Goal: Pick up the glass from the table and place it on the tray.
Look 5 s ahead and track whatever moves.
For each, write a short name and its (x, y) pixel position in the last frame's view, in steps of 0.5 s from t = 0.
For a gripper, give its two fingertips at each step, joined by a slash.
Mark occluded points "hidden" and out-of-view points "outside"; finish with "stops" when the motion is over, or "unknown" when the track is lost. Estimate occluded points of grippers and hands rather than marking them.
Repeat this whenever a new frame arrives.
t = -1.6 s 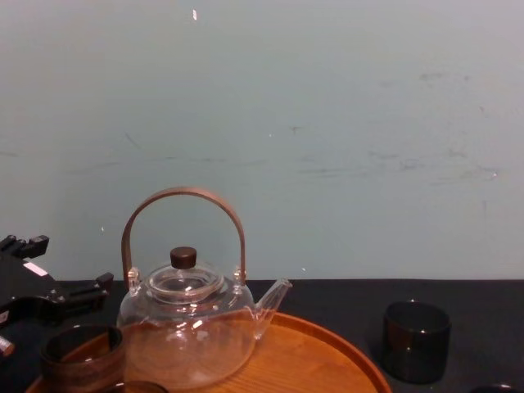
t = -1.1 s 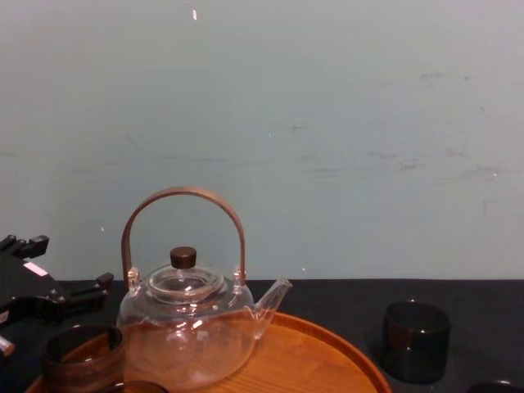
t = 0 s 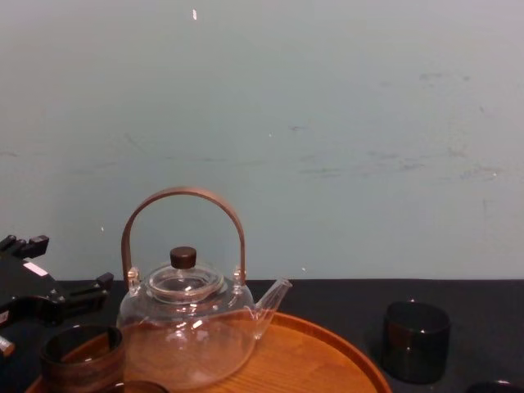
smoky gray glass: (496, 389) (496, 387) (495, 381) (455, 347) (375, 325) (310, 348) (290, 377) (287, 388) stops
right gripper: outside outside (479, 391)/(506, 364) (432, 364)/(461, 324) (348, 342)/(380, 297) (283, 370)/(317, 318) (271, 390)/(297, 364) (270, 391)/(295, 386) (272, 391)/(297, 390) (274, 391)/(301, 391) (295, 391)/(316, 391)

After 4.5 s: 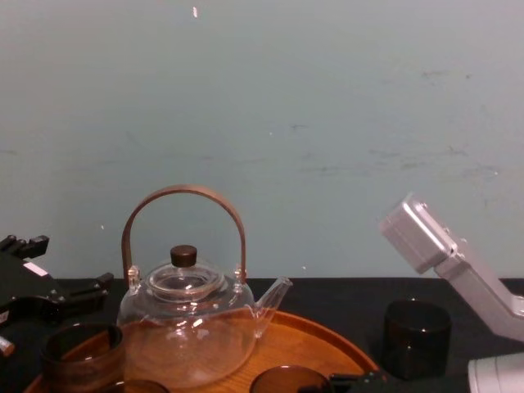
right gripper: (274, 391)/(301, 391) (295, 391)/(316, 391) (315, 391)/(331, 389) (359, 384)/(381, 374) (409, 373)/(439, 355) (458, 362)/(498, 335) (458, 364)/(502, 337) (428, 366)/(476, 339) (402, 366)/(450, 338) (385, 360)/(430, 334) (379, 356)/(419, 334)

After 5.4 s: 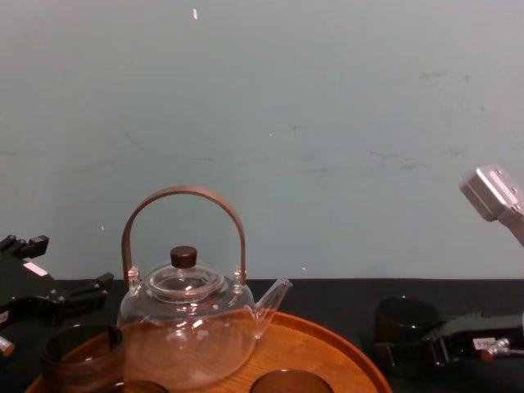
smoky gray glass: (406, 336) (407, 336) (410, 327) (416, 279) (377, 273) (337, 298) (312, 324) (316, 344) (319, 353) stops
right gripper: (377, 355)/(413, 335) (377, 355)/(413, 335) (382, 344)/(418, 324) (385, 297)/(425, 272) (349, 295)/(386, 264) (310, 322)/(347, 288) (285, 347)/(322, 312) (290, 366)/(323, 330) (293, 376)/(329, 338) (293, 378)/(331, 338) (299, 377)/(338, 335)

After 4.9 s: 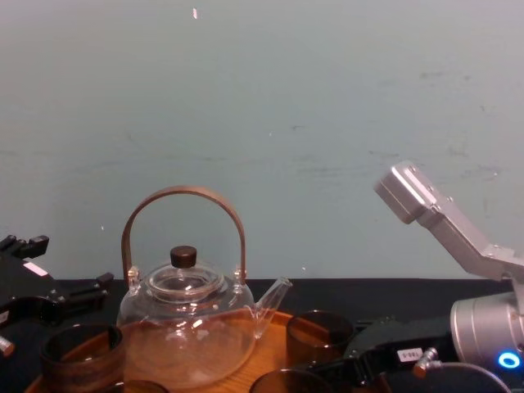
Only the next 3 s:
right gripper: (293, 379)/(332, 336) (340, 361)/(379, 322) (386, 343)/(426, 308) (433, 325)/(473, 293) (471, 295)/(515, 270) (483, 298)/(522, 273) (483, 302)/(522, 276)

